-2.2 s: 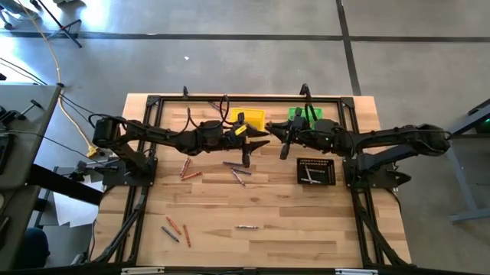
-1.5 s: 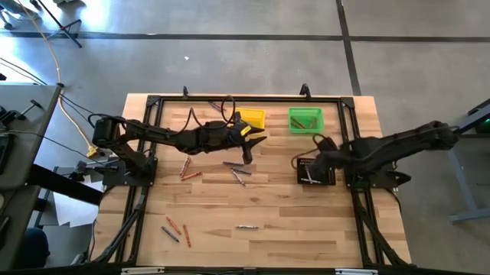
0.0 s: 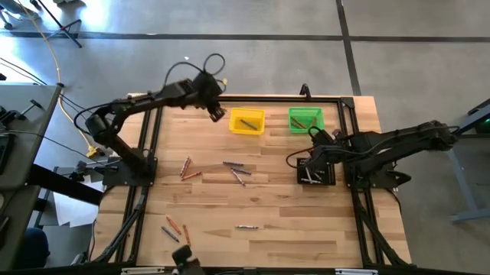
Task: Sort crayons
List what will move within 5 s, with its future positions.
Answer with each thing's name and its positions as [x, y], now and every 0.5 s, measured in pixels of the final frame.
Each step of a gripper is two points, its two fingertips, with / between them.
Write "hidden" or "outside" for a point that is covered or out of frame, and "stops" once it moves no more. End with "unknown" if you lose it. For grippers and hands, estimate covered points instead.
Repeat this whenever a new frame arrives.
blue crayon: hidden hidden hidden hidden hidden hidden [212, 113] [209, 124] [208, 130] stops
robot's left gripper: [217, 101]/[220, 105] [216, 102]/[219, 106] [221, 101]/[222, 105] [221, 102]/[222, 106] [220, 104]/[221, 108] [220, 103]/[221, 108] [216, 107]/[216, 108] [215, 108]/[215, 108] [216, 100]/[216, 100] [243, 97]/[243, 97] [259, 120]/[259, 120]
robot's right gripper: [309, 151]/[313, 146] [310, 144]/[315, 140] [310, 144]/[315, 140] [310, 143]/[315, 138] [310, 143]/[315, 138] [310, 143]/[315, 138] [310, 143]/[315, 138] [310, 143]/[315, 138] [310, 143]/[315, 138] [306, 133]/[310, 128] [284, 127]/[287, 122]

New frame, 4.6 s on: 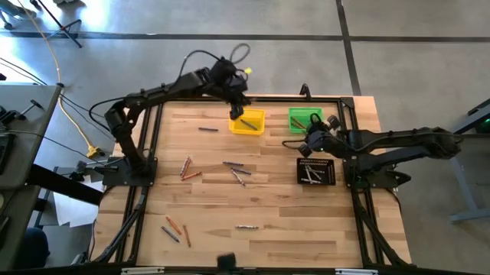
orange crayon: hidden [263, 121] [273, 121] [277, 122] [280, 122] [281, 122] [281, 121] [280, 121] hidden hidden [299, 121]
robot's left gripper: [249, 102]/[249, 102] [262, 121]/[262, 121] [274, 121]/[274, 121] [278, 123]/[278, 123] [280, 123]/[280, 123] [282, 123]/[282, 123] [282, 123]/[282, 123] [281, 122]/[281, 122] [274, 117]/[275, 122] [270, 123]/[271, 127] [238, 131]/[239, 135]
robot's right gripper: [303, 131]/[308, 126] [283, 127]/[285, 122] [282, 127]/[284, 121] [283, 124]/[285, 119] [284, 122]/[286, 117] [286, 121]/[287, 115] [275, 119]/[276, 113] [275, 115]/[275, 114] [295, 101]/[295, 101] [307, 110]/[308, 110] [300, 109]/[304, 106]

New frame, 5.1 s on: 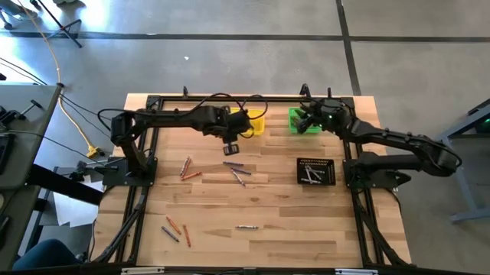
robot's left gripper: [233, 129]/[234, 133] [213, 124]/[215, 128] [208, 122]/[209, 125] [208, 122]/[209, 125] [210, 119]/[212, 123] [204, 126]/[206, 130] [202, 128]/[203, 132] [202, 134]/[202, 134] [206, 126]/[206, 126] [204, 113]/[204, 113] [218, 103]/[218, 103]
robot's right gripper: [295, 111]/[299, 108] [287, 121]/[290, 117] [287, 121]/[290, 117] [287, 121]/[290, 117] [288, 122]/[290, 118] [288, 122]/[290, 118] [288, 122]/[290, 118] [288, 122]/[290, 118] [288, 122]/[290, 118] [288, 123]/[291, 119] [296, 121]/[300, 118]

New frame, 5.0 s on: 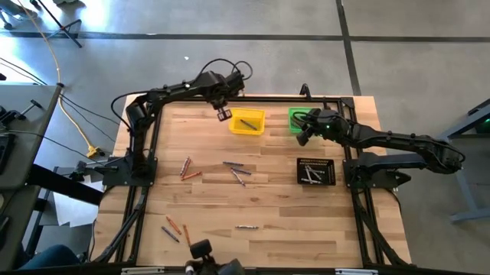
robot's left gripper: [218, 103]/[218, 103] [245, 116]/[245, 116] [243, 122]/[243, 122] [244, 122]/[244, 124] [244, 123]/[245, 126] [214, 153]/[215, 157] [200, 162]/[200, 165] [191, 175]/[192, 178] [194, 173]/[195, 177] [194, 173]/[194, 176] [189, 176]/[190, 179]

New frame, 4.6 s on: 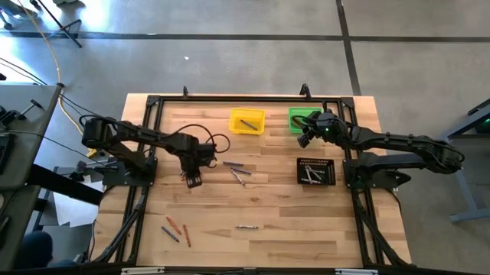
orange crayon: [191, 176] [201, 170] [211, 165] [237, 142] [263, 122] [269, 124] [270, 125] [270, 125] [270, 124] [270, 122] hidden
robot's left gripper: [193, 174]/[194, 177] [190, 174]/[190, 177] [200, 172]/[200, 172] [244, 136]/[244, 136] [265, 114]/[265, 114] [272, 123]/[272, 123] [273, 122]/[273, 122] [273, 122]/[273, 122] [272, 124]/[272, 124] [270, 120]/[271, 122] [267, 121]/[270, 127]
robot's right gripper: [298, 124]/[302, 120] [298, 124]/[301, 120] [298, 124]/[301, 120] [295, 121]/[299, 118] [281, 128]/[282, 123] [275, 130]/[277, 125] [274, 130]/[276, 124] [269, 128]/[270, 123] [261, 126]/[263, 122] [262, 124]/[262, 124] [302, 109]/[302, 109]

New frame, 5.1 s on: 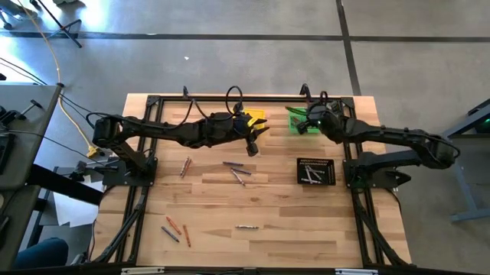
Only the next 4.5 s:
robot's left gripper: [267, 121]/[269, 127] [267, 123]/[269, 128] [265, 126]/[267, 131] [252, 135]/[254, 140] [230, 149]/[231, 153] [229, 158]/[230, 163] [228, 160]/[228, 164] [226, 162]/[226, 162] [225, 162]/[225, 162] [234, 149]/[234, 149]
robot's right gripper: [307, 109]/[307, 109] [310, 113]/[311, 112] [306, 116]/[309, 115] [298, 117]/[302, 115] [285, 127]/[288, 124] [283, 133]/[286, 129] stops

